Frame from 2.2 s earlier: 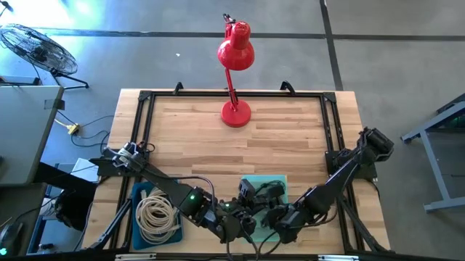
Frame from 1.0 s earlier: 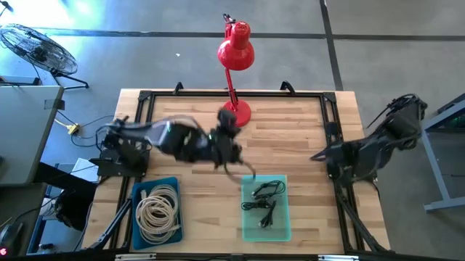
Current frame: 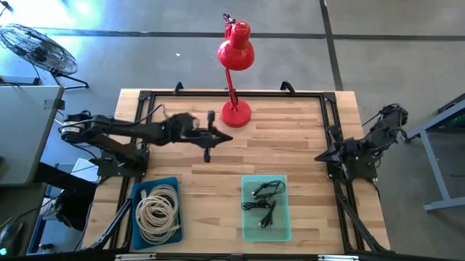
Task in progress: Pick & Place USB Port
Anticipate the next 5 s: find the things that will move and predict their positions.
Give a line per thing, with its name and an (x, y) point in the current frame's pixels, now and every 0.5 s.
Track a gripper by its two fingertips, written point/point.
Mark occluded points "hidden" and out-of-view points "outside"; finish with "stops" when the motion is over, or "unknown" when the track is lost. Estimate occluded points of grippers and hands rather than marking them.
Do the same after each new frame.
robot's left gripper: (234, 138)/(234, 138) (223, 156)/(223, 156) (208, 165)/(208, 165) (196, 171)/(196, 171) (194, 173)/(194, 173) (194, 173)/(194, 173) (194, 174)/(194, 174) (191, 175)/(191, 175) (187, 174)/(187, 174) (184, 169)/(184, 169) (181, 164)/(181, 164)
robot's right gripper: (315, 160)/(315, 160) (305, 165)/(305, 165) (298, 166)/(298, 166) (295, 165)/(295, 165) (292, 161)/(292, 161) (289, 161)/(289, 161) (288, 158)/(288, 158) stops

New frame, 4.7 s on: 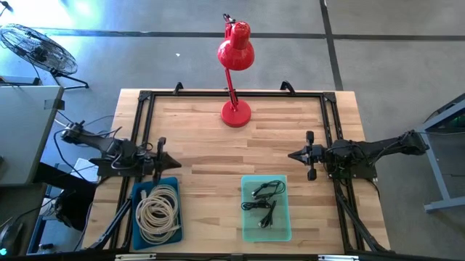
robot's left gripper: (181, 167)/(181, 167) (182, 162)/(182, 162) (183, 153)/(183, 153) (184, 148)/(184, 148) (185, 149)/(185, 149) (185, 146)/(185, 146) (185, 149)/(185, 149) stops

